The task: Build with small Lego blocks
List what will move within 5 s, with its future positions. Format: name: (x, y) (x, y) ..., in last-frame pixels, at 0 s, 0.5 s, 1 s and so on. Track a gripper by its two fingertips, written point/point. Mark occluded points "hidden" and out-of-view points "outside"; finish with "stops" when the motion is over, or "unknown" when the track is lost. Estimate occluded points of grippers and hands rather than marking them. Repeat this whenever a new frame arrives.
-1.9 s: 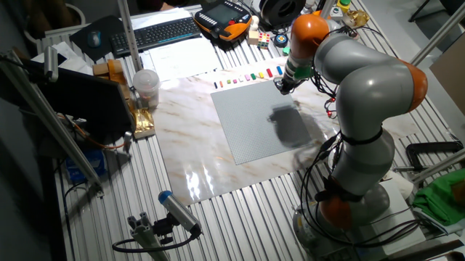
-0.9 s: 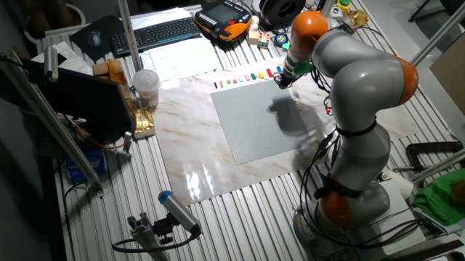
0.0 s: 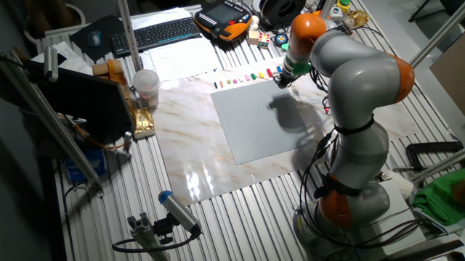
robot gripper: (281, 88)/(277, 79) (280, 88)/(277, 79) (280, 88)/(277, 79) (281, 87)/(277, 78) (282, 84)/(277, 74) (281, 81)/(277, 72) (281, 79)/(276, 70) (280, 77)/(276, 69) stops

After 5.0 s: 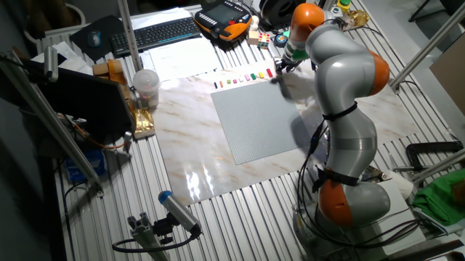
blue Lego brick: (279, 70) (279, 70) (279, 70) (279, 70) (279, 70) (279, 70) (279, 72) (280, 75) (279, 79) (279, 83) (279, 85)
robot gripper: (279, 75)/(278, 70) (278, 74)/(277, 70) (277, 74)/(276, 70) (277, 74)/(276, 70) (277, 73)/(276, 70) (277, 73)/(276, 70) (278, 75)/(277, 71) (279, 77)/(278, 73) (279, 81)/(278, 77) (279, 85)/(278, 81) (279, 86)/(278, 83)

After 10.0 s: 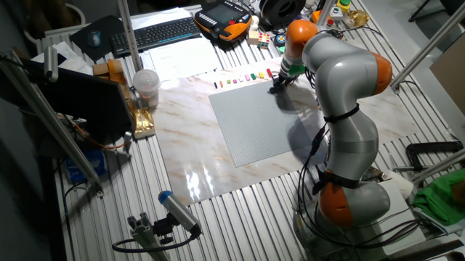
robot gripper: (277, 88)/(275, 84) (277, 87)/(275, 83) (277, 86)/(275, 82) (278, 85)/(276, 81) (279, 84)/(278, 80) (279, 83)/(278, 80) (279, 83)/(278, 79) (280, 82)/(278, 79) (280, 81)/(279, 77) (280, 80)/(278, 76) (278, 80)/(275, 74)

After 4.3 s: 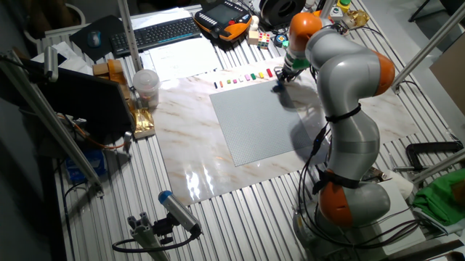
robot gripper: (280, 80)/(279, 76) (279, 80)/(276, 75) (277, 80)/(274, 73) (276, 80)/(271, 72) (273, 79)/(270, 72) (270, 78)/(268, 72) (269, 77)/(267, 72) stops

